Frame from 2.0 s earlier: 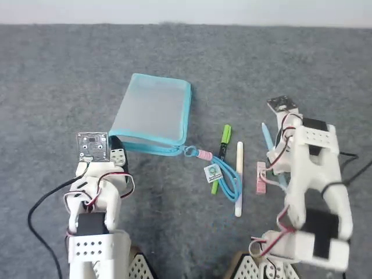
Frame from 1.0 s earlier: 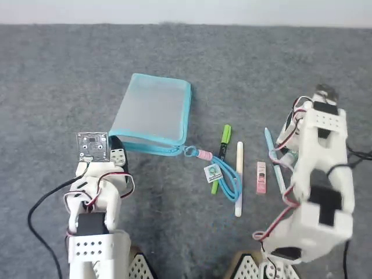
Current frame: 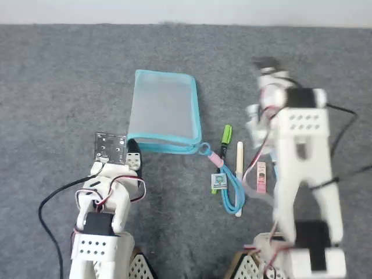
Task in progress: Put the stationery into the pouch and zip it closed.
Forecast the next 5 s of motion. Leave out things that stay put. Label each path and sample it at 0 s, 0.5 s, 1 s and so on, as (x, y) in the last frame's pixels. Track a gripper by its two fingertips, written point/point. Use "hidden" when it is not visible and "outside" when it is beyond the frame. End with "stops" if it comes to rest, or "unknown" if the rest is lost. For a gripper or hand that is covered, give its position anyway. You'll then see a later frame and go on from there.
blue mesh zipper pouch: (165, 112) (171, 111) stops
green and white glue stick: hidden hidden hidden (173, 124) (156, 100) (149, 91) stops
light blue pen: (276, 163) (276, 163) (276, 163) (276, 163) (276, 163) (276, 163) (276, 163) (272, 163) (249, 155) (223, 162) (205, 150)
left gripper: (132, 139)/(128, 141) (141, 140)/(138, 141) (150, 142)/(146, 142) (158, 144)/(153, 142) (148, 142)/(144, 142) (144, 142)/(140, 141) stops
right gripper: (257, 135)/(267, 133) (201, 151)/(210, 146) (177, 146)/(185, 140) (173, 129)/(182, 123) (212, 140)/(224, 134) (253, 158)/(267, 153) (271, 167)/(282, 163) (269, 167)/(277, 164) (252, 167)/(259, 163) (227, 174)/(233, 169) (209, 158)/(215, 154)

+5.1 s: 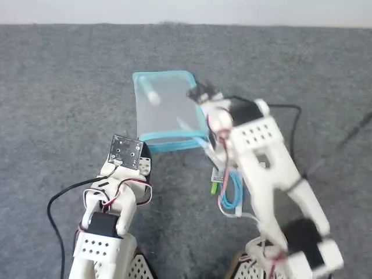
blue mesh zipper pouch: (170, 111) (171, 112) (171, 114) (171, 117) (165, 115) (161, 114) (157, 114) (156, 115) (156, 115) (156, 115) (162, 112)
green and white glue stick: (149, 91) (155, 88) (162, 86) (169, 84) (162, 83) (156, 83) (152, 84) (152, 84) (152, 84) (152, 84) (155, 82)
light blue pen: (202, 142) (192, 135) (179, 134) (165, 135) (164, 128) (170, 120) (173, 117) (173, 117) (173, 117) (173, 117) (178, 114)
left gripper: (144, 142)/(140, 141) (150, 143)/(145, 141) (147, 144)/(143, 142) (142, 145)/(138, 143) (134, 142)/(130, 141) (129, 142)/(126, 140) (125, 141)/(121, 140) (124, 141)/(120, 139) (124, 141)/(120, 139) (124, 141)/(120, 139) (133, 141)/(129, 139)
right gripper: (206, 152)/(212, 147) (181, 130)/(192, 123) (186, 134)/(199, 128) (199, 145)/(211, 139) (226, 159)/(239, 155) (247, 171)/(260, 167) (249, 173)/(263, 170) (253, 176)/(266, 174) (255, 177)/(267, 176) (249, 178)/(258, 177) (250, 167)/(259, 164)

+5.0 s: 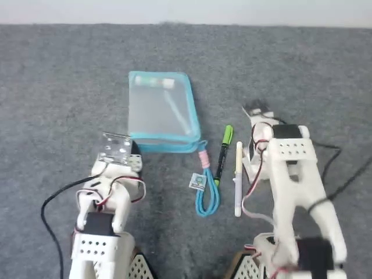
blue mesh zipper pouch: (162, 112) (181, 112) (175, 113) (170, 114) (166, 111) (162, 108) (162, 107) (165, 108) (166, 109) (169, 109) (171, 109)
green and white glue stick: (155, 82) (171, 82) (170, 82) (168, 83) (158, 83) (147, 82) (142, 82) (147, 82) (150, 81) (156, 82) (158, 83)
light blue pen: (178, 114) (196, 114) (193, 116) (189, 118) (184, 114) (178, 108) (176, 104) (179, 106) (181, 107) hidden hidden
small pink box: hidden (203, 156) hidden hidden hidden hidden hidden hidden (196, 144) hidden hidden
left gripper: (133, 141)/(129, 139) (155, 140)/(151, 139) (146, 139)/(142, 139) (137, 137)/(133, 138) (141, 137)/(136, 138) (148, 138)/(144, 138) (155, 142)/(150, 141) (159, 145)/(153, 143) stops
right gripper: (250, 167)/(259, 164) (202, 162)/(209, 156) (192, 161)/(199, 155) (183, 161)/(190, 155) (179, 150)/(186, 145) (176, 138)/(184, 132) (184, 133)/(192, 128) (189, 139)/(197, 135) (192, 145)/(199, 140) (185, 134)/(194, 128) (176, 128)/(187, 121)

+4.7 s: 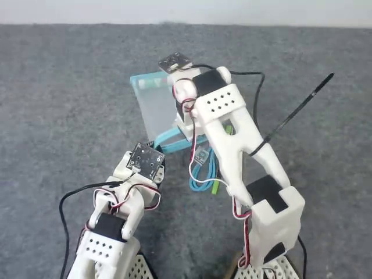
blue mesh zipper pouch: (171, 109) (170, 109) (171, 112) (157, 112) (146, 111) (153, 110) (165, 110) (167, 110) (165, 110) (160, 108) (156, 106)
green and white glue stick: (158, 83) (158, 83) (158, 81) (147, 81) (138, 82) (142, 81) (149, 80) (153, 80) (150, 81) (142, 82) (135, 83)
light blue pen: hidden hidden (184, 112) (172, 110) (163, 109) (169, 109) (180, 108) (182, 108) (180, 107) (174, 106) (169, 104)
small pink box: hidden hidden (171, 116) (162, 112) (155, 109) (161, 108) (173, 107) (176, 108) (174, 107) (168, 105) (162, 103)
cream and lavender pen: (239, 179) (239, 179) (239, 179) (239, 179) (239, 180) (244, 170) (233, 160) (204, 166) (194, 153) (176, 130) (158, 108)
green and black marker: (222, 159) (222, 159) (222, 159) (222, 159) (222, 159) (215, 159) (205, 158) stops
left gripper: (159, 146)/(154, 144) (159, 146)/(154, 144) (151, 146)/(146, 144) (130, 141)/(126, 141) (115, 137)/(112, 138) (128, 140)/(124, 139) (148, 143)/(144, 141) stops
right gripper: (181, 128)/(191, 121) (172, 127)/(185, 120) (220, 146)/(233, 141) (228, 164)/(242, 160) (230, 177)/(242, 174) (240, 171)/(247, 169) (232, 164)/(238, 160) (202, 168)/(207, 163) (191, 153)/(197, 148) (184, 138)/(193, 131) (177, 122)/(188, 115)

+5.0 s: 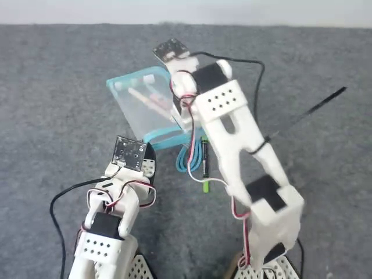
blue mesh zipper pouch: (156, 106) (152, 107) (149, 108) (149, 108) (149, 108) (149, 108) (150, 108) (150, 108) (149, 107) stops
green and white glue stick: (135, 83) (135, 81) (135, 80) (135, 80) (135, 80) (135, 80) (135, 80) (135, 80) (133, 80) (130, 81) (127, 81)
light blue pen: (169, 104) (166, 105) (164, 105) (164, 105) (164, 105) (164, 105) (164, 105) (164, 105) (164, 104) stops
small pink box: (162, 103) (159, 103) (158, 103) (158, 103) (158, 103) (158, 103) (158, 103) (159, 103) (157, 102) (155, 101) (153, 100)
cream and lavender pen: (158, 108) (155, 109) (153, 110) (153, 110) (153, 110) (153, 110) (153, 110) (153, 110) (152, 110) (151, 109) (149, 108)
green and black marker: (205, 158) (205, 158) (205, 158) (218, 151) (210, 150) (189, 158) (191, 154) (186, 148) (173, 136) (157, 123) (141, 109)
left gripper: (149, 143)/(145, 142) (140, 142)/(136, 140) (134, 141)/(130, 139) stops
right gripper: (177, 122)/(188, 115) (187, 151)/(199, 145) (196, 167)/(207, 162) (216, 158)/(223, 156) (213, 160)/(219, 156) (192, 165)/(197, 160) (190, 158)/(195, 153) (185, 151)/(190, 146) (186, 149)/(193, 143) (190, 148)/(199, 142) (193, 147)/(204, 140)

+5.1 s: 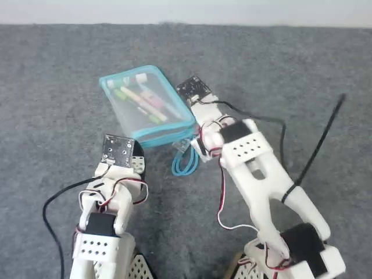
blue mesh zipper pouch: (146, 106) (142, 105) (138, 105) (147, 106) (156, 108) (156, 108) (156, 108) (160, 109) (165, 110) (171, 112) (174, 114)
green and white glue stick: (127, 81) (120, 81) (115, 82) (129, 80) (141, 79) (141, 79) (141, 79) (145, 80) (152, 80) (160, 81) (165, 83)
light blue pen: (162, 102) (156, 101) (152, 99) (162, 102) (171, 105) (171, 105) (171, 105) (175, 106) (180, 108) (185, 110) (188, 112)
small pink box: (153, 99) (148, 98) (144, 98) (154, 99) (163, 101) (163, 101) (163, 101) (166, 102) (171, 104) (177, 106) (180, 108)
cream and lavender pen: (149, 108) (144, 107) (139, 106) (149, 107) (158, 109) (158, 109) (158, 109) (161, 109) (166, 110) (171, 112) (173, 113)
green and black marker: (138, 106) (132, 105) (127, 105) (136, 104) (145, 104) (145, 104) (145, 104) (148, 105) (154, 106) (159, 107) (162, 109)
left gripper: (136, 141)/(133, 139) (134, 140)/(131, 139) (133, 140)/(129, 139) (136, 141)/(132, 140) (139, 142)/(135, 141) (139, 142)/(135, 141) (139, 142)/(136, 141) (141, 142)/(137, 141) (143, 142)/(140, 141) stops
right gripper: (194, 147)/(205, 140) (187, 142)/(197, 135) (188, 137)/(195, 132) (176, 154)/(181, 150) (163, 172)/(169, 167) (182, 172)/(190, 165) (190, 162)/(200, 155) (184, 158)/(193, 152) (176, 159)/(182, 155) (179, 164)/(187, 158) (189, 168)/(199, 161)

